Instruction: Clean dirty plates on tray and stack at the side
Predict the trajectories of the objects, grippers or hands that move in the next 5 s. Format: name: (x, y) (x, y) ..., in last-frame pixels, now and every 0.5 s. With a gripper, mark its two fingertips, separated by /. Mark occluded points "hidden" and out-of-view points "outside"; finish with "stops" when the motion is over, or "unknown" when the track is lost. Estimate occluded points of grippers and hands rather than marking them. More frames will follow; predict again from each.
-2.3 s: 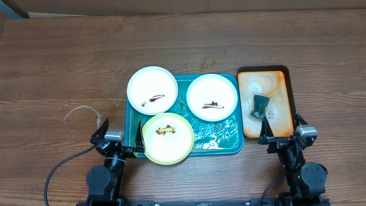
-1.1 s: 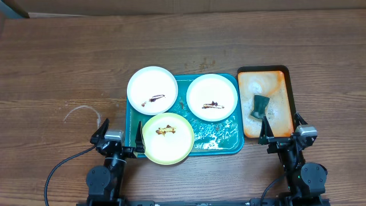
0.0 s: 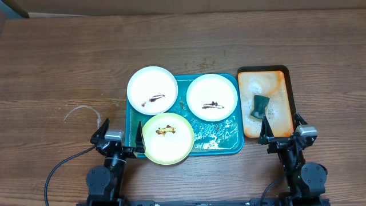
yellow plate: (168, 138) (168, 138) (168, 138) (168, 138) (168, 138) (169, 138) (172, 137) (173, 134) (174, 130) stops
robot's left gripper: (109, 119)/(140, 122) (114, 129)/(143, 130) (111, 138)/(141, 134) (124, 144)/(148, 136) (133, 154)/(152, 145) (144, 154)/(156, 150) (145, 149)/(151, 146) (148, 142)/(148, 142) (149, 137)/(149, 137) (146, 151)/(155, 148) (155, 153)/(164, 150)
robot's right gripper: (265, 118)/(296, 116) (265, 122)/(293, 124) (262, 119)/(290, 123) (255, 110)/(283, 115) stops

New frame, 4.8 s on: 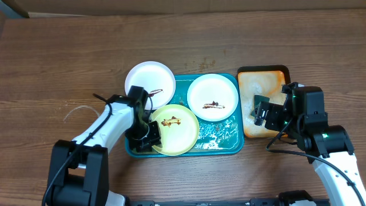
yellow plate: (174, 130) (174, 130) (174, 130) (180, 133) (182, 141) (181, 142) stops
robot's left gripper: (152, 150)/(161, 147) (155, 153)/(163, 150) (154, 152)/(161, 149) (157, 148)/(157, 148) (156, 148)/(156, 148) (155, 144)/(155, 144) stops
robot's right gripper: (255, 110)/(283, 115) (255, 110)/(283, 115) (255, 110)/(283, 115) (255, 110)/(283, 115) (256, 110)/(284, 115) (257, 110)/(285, 115) (258, 107)/(279, 110) (256, 105)/(272, 109) (258, 110)/(268, 113) (259, 108)/(271, 112) (259, 105)/(272, 108)

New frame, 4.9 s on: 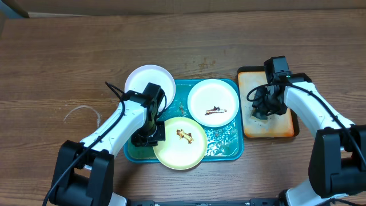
yellow plate: (180, 144) (180, 144) (180, 144) (180, 143) (181, 142) (181, 142) (181, 142) (182, 144) (198, 148) stops
green and yellow sponge: (261, 109) (261, 109) (260, 110) (260, 110) (254, 105) (209, 114) (181, 130) (186, 134) (200, 137) stops
robot's left gripper: (153, 146)/(153, 146) (153, 146)/(153, 146) (153, 146)/(153, 146) (153, 146)/(154, 146) (154, 144)/(154, 144) (154, 144)/(154, 144) (154, 144)/(154, 144) (154, 143)/(154, 143) (154, 143)/(159, 142) (166, 149)/(175, 148) (172, 147)/(172, 147)
robot's right gripper: (259, 105)/(272, 108) (258, 108)/(269, 111) (262, 112)/(265, 113) (263, 115)/(264, 115) (260, 104)/(260, 104) (208, 115)/(208, 115) (181, 130)/(182, 130) (190, 135)/(190, 135) (203, 137)/(204, 137) stops

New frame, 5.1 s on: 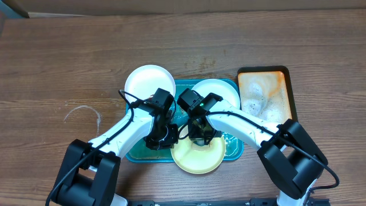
yellow plate: (198, 148) (193, 149) (188, 144) (181, 140) (169, 138) (166, 142) (167, 141) stops
green and yellow sponge: (200, 137) (203, 140) (206, 134) (220, 117) (253, 109) (248, 112) (227, 122) (206, 131) (200, 140) (200, 140) (195, 138)
robot's left gripper: (171, 148)/(171, 148) (165, 147)/(165, 147) (163, 147)/(163, 147) (154, 147)/(154, 147) (140, 146)/(140, 146) (141, 141)/(141, 141) stops
robot's right gripper: (204, 137)/(204, 137) (208, 140)/(208, 140) (212, 136)/(213, 136) (225, 115)/(225, 115) (260, 107)/(260, 107) (251, 108)/(251, 108) (209, 115)/(209, 115) (193, 131)/(194, 131) (201, 139)/(201, 139) (200, 139)/(200, 139) (197, 137)/(197, 137)

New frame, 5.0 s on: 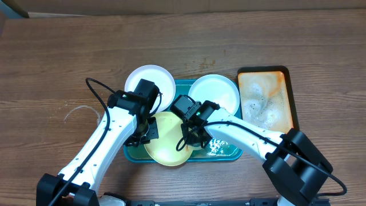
yellow plate: (169, 139) (167, 138) (165, 131) (168, 111) (178, 107) (182, 104) (177, 112) (163, 116) (149, 100) (105, 91) (77, 102)
green and yellow sponge: (195, 138) (204, 127) (231, 114) (274, 103) (284, 102) (284, 102) (277, 101) (268, 110) stops
robot's left gripper: (143, 141)/(143, 141) (143, 141)/(143, 141) (136, 128)/(136, 128) (140, 108)/(140, 108) (163, 101)/(163, 101) (170, 98)/(170, 98) (157, 109)/(157, 109) (137, 114)/(137, 114) (128, 102)/(128, 102) (77, 104)/(78, 104) (55, 119)/(55, 119)
robot's right gripper: (197, 136)/(197, 136) (203, 131)/(203, 131) (236, 108)/(236, 108) (284, 100)/(284, 100) (286, 101)/(286, 101) (285, 101)/(285, 101) (278, 95)/(278, 95) (270, 111)/(270, 111) stops

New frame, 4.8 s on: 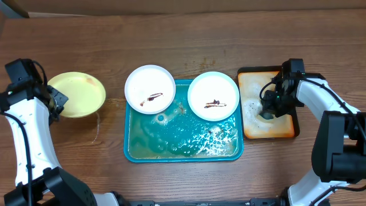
yellow plate: (76, 94) (78, 114) (79, 118) stops
pinkish white plate: (150, 89) (150, 89) (150, 89) (150, 89) (150, 89) (150, 89) (154, 89) (156, 97) (157, 116) (162, 128) (167, 136)
robot's left gripper: (55, 111)/(55, 111) (55, 127)/(58, 124) (69, 98)/(78, 91) (111, 55)/(127, 55) (127, 64)/(141, 66) (132, 75)/(140, 76) (136, 81)/(136, 81) (129, 89)/(129, 89) (130, 120)/(130, 120) (139, 138)/(139, 138) (143, 144)/(143, 144)

